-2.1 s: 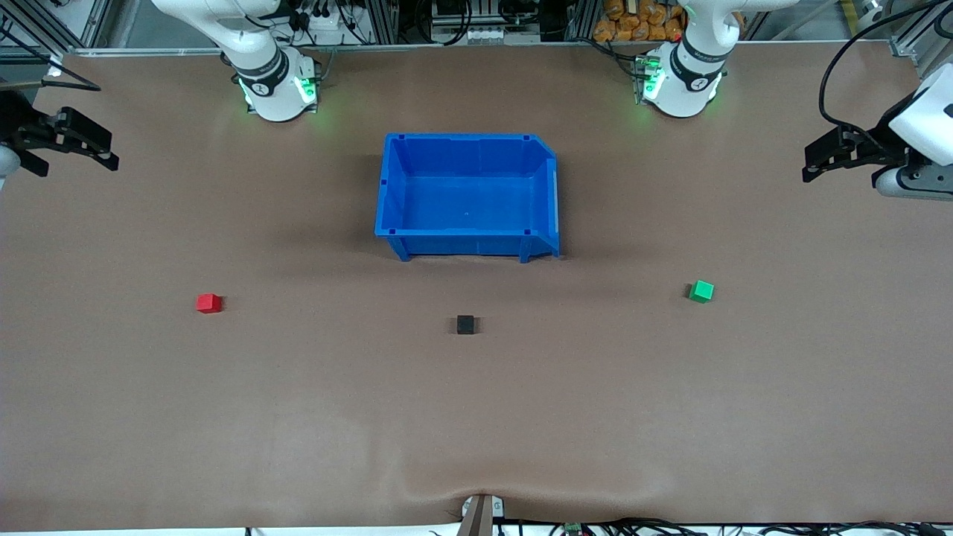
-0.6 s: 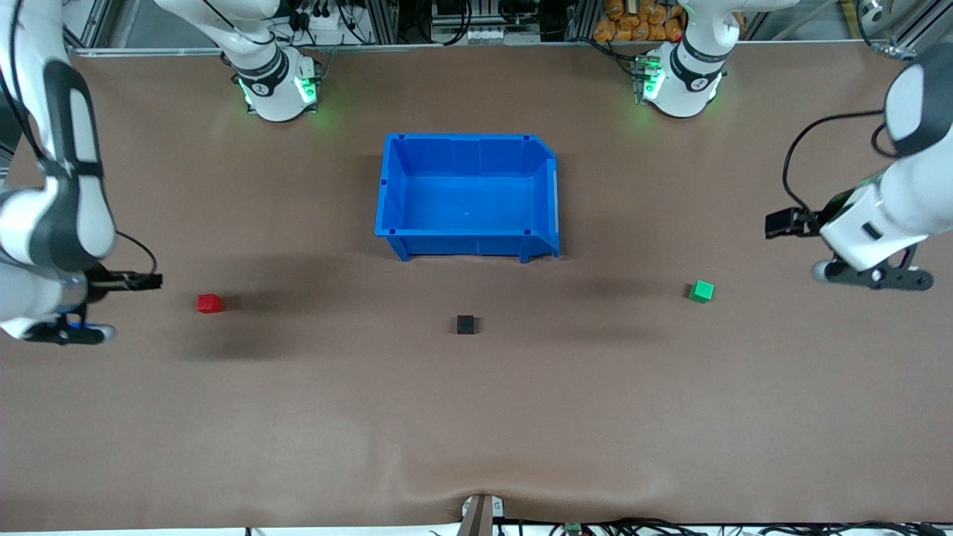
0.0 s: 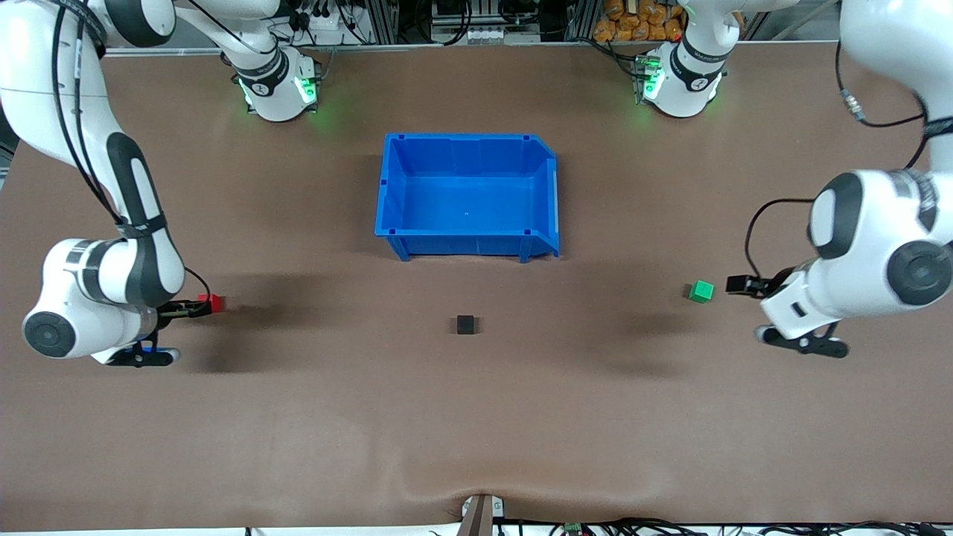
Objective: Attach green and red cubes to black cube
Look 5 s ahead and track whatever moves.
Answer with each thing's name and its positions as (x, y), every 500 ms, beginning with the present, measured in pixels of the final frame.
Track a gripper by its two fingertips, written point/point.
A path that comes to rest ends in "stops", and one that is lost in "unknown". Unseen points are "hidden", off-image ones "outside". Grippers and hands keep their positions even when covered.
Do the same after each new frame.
red cube: (210, 304) (210, 304) (210, 304) (213, 305) (252, 314) (317, 327) (389, 336) (427, 332) (444, 325) stops
green cube: (701, 292) (701, 292) (701, 292) (701, 292) (704, 302) (709, 320) (687, 342) (630, 351) (564, 349) (524, 336) (506, 331)
robot's left gripper: (735, 293)/(784, 302) (699, 304)/(741, 316) (684, 293)/(721, 308) (688, 294)/(720, 308) (695, 300)/(711, 305) (707, 332)/(724, 329) (703, 355)/(714, 343) (635, 372)/(637, 355) (570, 357)/(570, 340) (532, 343)/(530, 326) (512, 336)/(510, 320)
robot's right gripper: (166, 304)/(207, 304) (186, 307)/(218, 307) (198, 308)/(215, 308) (205, 311)/(221, 313) (231, 306)/(245, 316) (307, 316)/(313, 333) (396, 332)/(398, 350) (426, 324)/(428, 341) (440, 315)/(442, 332) (440, 311)/(443, 339) (408, 314)/(412, 355)

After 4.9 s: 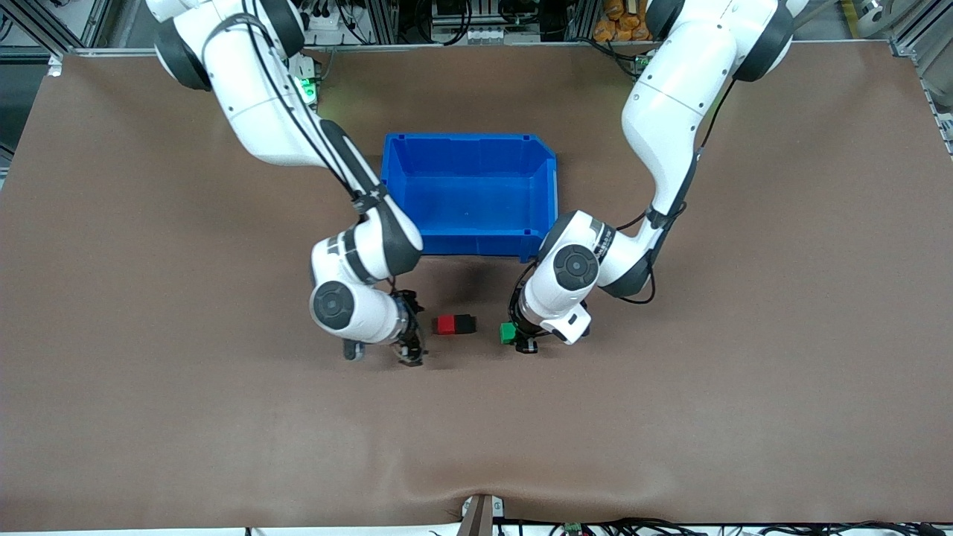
green cube: (508, 332) (493, 326) (481, 320) stops
robot's left gripper: (515, 338)/(512, 321) (491, 325)/(491, 309) (487, 326)/(487, 310) (484, 333)/(484, 312) (495, 354)/(498, 315) (544, 361)/(556, 319) (658, 350)/(680, 308) (722, 249)/(767, 223) (797, 209)/(857, 202) (796, 184)/(859, 189) (799, 178)/(864, 184)
robot's right gripper: (419, 311)/(423, 351) (342, 338)/(358, 380) (202, 316)/(243, 348) (59, 256)/(118, 259) (52, 210)/(110, 208) (27, 185)/(91, 182) (37, 182)/(99, 178) stops

